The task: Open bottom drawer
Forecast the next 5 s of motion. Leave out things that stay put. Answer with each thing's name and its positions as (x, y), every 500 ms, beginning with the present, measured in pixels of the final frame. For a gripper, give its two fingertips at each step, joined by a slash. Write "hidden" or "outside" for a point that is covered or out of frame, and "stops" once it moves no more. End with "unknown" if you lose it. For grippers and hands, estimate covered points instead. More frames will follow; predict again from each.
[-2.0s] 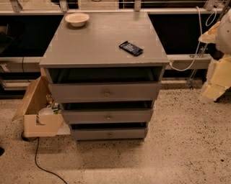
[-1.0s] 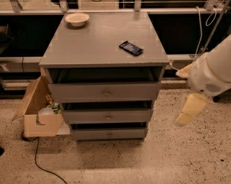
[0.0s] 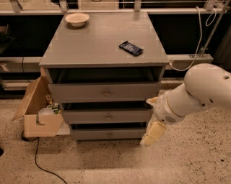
robot gripper with yellow fingers: (146, 101)/(143, 145) (140, 113)/(139, 153) (134, 124)/(136, 160) (129, 129)/(132, 163) (129, 133)/(131, 166) (128, 134)/(128, 165) (126, 134)/(125, 161) (124, 129)/(123, 155) (123, 126)/(122, 153) (122, 126)/(123, 152) (124, 125)/(124, 150)

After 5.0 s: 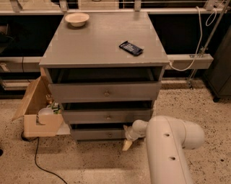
gray wooden drawer with knob: (109, 132) (109, 133) (109, 135) (109, 136) (109, 137) (109, 137) (109, 137) (109, 137) (109, 138) (109, 141) (109, 143)
robot gripper with yellow fingers: (124, 125)/(124, 150) (123, 128)/(124, 147) (123, 131)/(124, 143) (123, 134)/(124, 142) (123, 136)/(124, 144) (123, 132)/(124, 147) (124, 126)/(125, 152) (126, 132)/(127, 154) (128, 141)/(128, 153) (129, 146)/(129, 155) (129, 148)/(129, 157)

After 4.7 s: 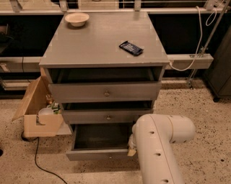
gray wooden drawer with knob: (109, 142) (109, 143) (109, 144) (109, 144) (109, 144) (109, 145) (109, 146) (109, 148) stops
robot gripper with yellow fingers: (129, 147)/(129, 156) (129, 149)/(129, 157) (129, 150)/(130, 159) (130, 150)/(131, 162) (132, 147)/(132, 168) (133, 147)/(133, 171) (133, 153)/(133, 168) (134, 159)/(134, 169) (135, 156)/(135, 175) (137, 150)/(137, 179) (143, 148)/(144, 178)

